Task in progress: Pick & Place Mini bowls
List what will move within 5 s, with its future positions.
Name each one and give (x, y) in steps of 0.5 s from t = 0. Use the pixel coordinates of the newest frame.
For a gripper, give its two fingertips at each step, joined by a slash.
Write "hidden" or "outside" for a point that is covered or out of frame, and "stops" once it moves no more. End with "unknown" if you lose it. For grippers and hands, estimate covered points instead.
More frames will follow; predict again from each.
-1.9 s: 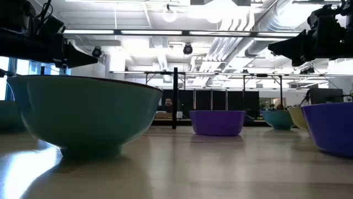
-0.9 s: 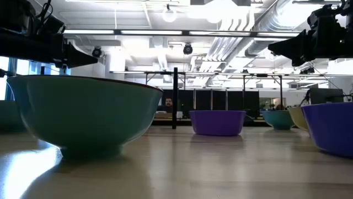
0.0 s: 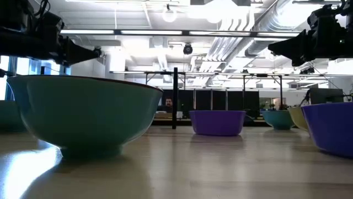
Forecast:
teal bowl: (13, 116) (13, 116) (13, 116) (13, 116) (13, 116) (13, 116) (13, 116) (13, 116) (13, 116) (20, 110) (55, 81)
robot's left gripper: (97, 55)/(97, 55) (97, 37)/(97, 37) (107, 48)/(107, 48) (98, 59)/(98, 59) (72, 64)/(71, 64) (32, 80)/(30, 77) (34, 82)/(33, 81) (29, 98)/(29, 99) (25, 108)/(25, 109) (17, 112)/(16, 113) (61, 77)/(61, 77)

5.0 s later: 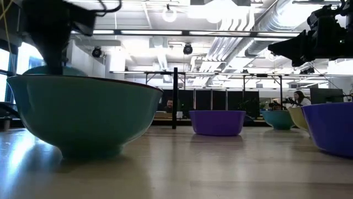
teal bowl: (55, 81) (90, 72) hidden hidden hidden hidden hidden hidden hidden hidden hidden
robot's left gripper: (61, 77)/(61, 77) (105, 71)/(105, 71) (114, 94)/(114, 94) (115, 95)/(116, 95) (118, 99)/(118, 99) (119, 99)/(119, 99) (119, 99)/(119, 99) (127, 92)/(127, 92) (125, 79)/(125, 79) (139, 56)/(139, 56) (152, 48)/(152, 48)

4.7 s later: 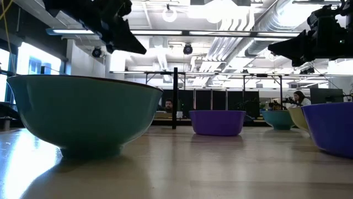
yellow bowl: (316, 121) (316, 121) (316, 121) (316, 121) (316, 121) (316, 121) (316, 121) (314, 120) (312, 120) (310, 120) (308, 121)
robot's left gripper: (146, 52)/(146, 52) (158, 46)/(158, 46) (146, 55)/(146, 55) (148, 60)/(148, 60) (147, 62)/(147, 62) (145, 68)/(145, 68) (144, 69)/(144, 69) (143, 71)/(143, 71) (142, 72)/(142, 72) (142, 74)/(142, 74) (140, 77)/(140, 77)
robot's right gripper: (269, 48)/(269, 48) (269, 48)/(269, 48) (269, 47)/(269, 47) (269, 43)/(269, 43) (268, 69)/(268, 69) (290, 79)/(290, 79) (345, 95)/outside outside outside outside (338, 119)/outside

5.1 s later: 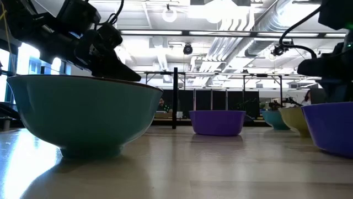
yellow bowl: (308, 121) (289, 100) (265, 83) (220, 79) (183, 77) (178, 76) (173, 75) (169, 75) (169, 67) (173, 68) (170, 62)
robot's left gripper: (140, 78)/(140, 78) (139, 78)/(139, 78) (154, 60)/(154, 60) (162, 39)/(156, 40) (164, 55)/(156, 61) (165, 65)/(157, 72) (158, 70)/(155, 72) (154, 72)/(152, 74) (153, 64)/(150, 65) (157, 67)/(149, 69) (161, 62)/(159, 62)
robot's right gripper: (335, 121)/(351, 124) (318, 120)/(319, 120) (271, 78)/(271, 79) (215, 78)/(215, 79) (189, 81)/(190, 82) (182, 79)/(183, 79) (177, 74)/(178, 76) (176, 72)/(177, 74) (177, 71)/(178, 73) (178, 72)/(179, 73) (175, 69)/(176, 71)

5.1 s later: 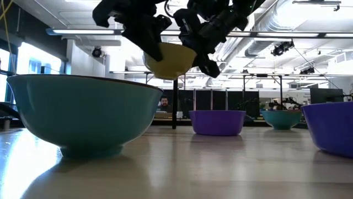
yellow bowl: (169, 61) (149, 69) (116, 70) (94, 70) hidden hidden hidden hidden hidden hidden hidden
robot's left gripper: (160, 62)/(160, 62) (142, 70)/(142, 70) (123, 66)/(123, 66) (96, 74)/(96, 74) (90, 88)/(91, 88) (89, 96)/(89, 96) (93, 96)/(93, 96) (93, 100)/(94, 101) (92, 99)/(95, 100) (94, 91)/(98, 92) (105, 60)/(106, 60)
robot's right gripper: (175, 69)/(176, 70) (185, 46)/(189, 54) (213, 27)/(213, 29) (218, 39)/(218, 39) (218, 39)/(218, 39) (218, 39)/(218, 39) (217, 37)/(217, 37) (217, 37)/(217, 37) (217, 37)/(217, 37) (217, 37)/(217, 37) (216, 40)/(216, 40)

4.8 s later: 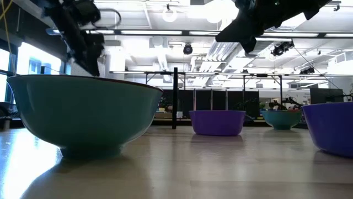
purple bowl: (217, 123) (217, 123) (217, 123) (218, 123) (218, 123) (217, 116) (200, 98) (178, 85) (169, 81) (166, 79) (164, 78)
robot's left gripper: (96, 74)/(99, 74) (120, 52)/(120, 52) (124, 52)/(124, 52) (123, 51)/(123, 51) (125, 61)/(125, 61) (125, 62)/(125, 62) (126, 53)/(125, 53) (135, 56)/(132, 54) (150, 65)/(143, 62) (150, 70)/(145, 69) (146, 72)/(142, 72)
robot's right gripper: (216, 39)/(216, 39) (225, 53)/(225, 54) (243, 85)/(239, 86) (245, 116)/(237, 113) (240, 121)/(233, 117) (237, 119)/(236, 119) (216, 83)/(215, 83) (185, 79)/(185, 79) (180, 71)/(180, 71) (178, 71)/(178, 71) (173, 65)/(173, 65)

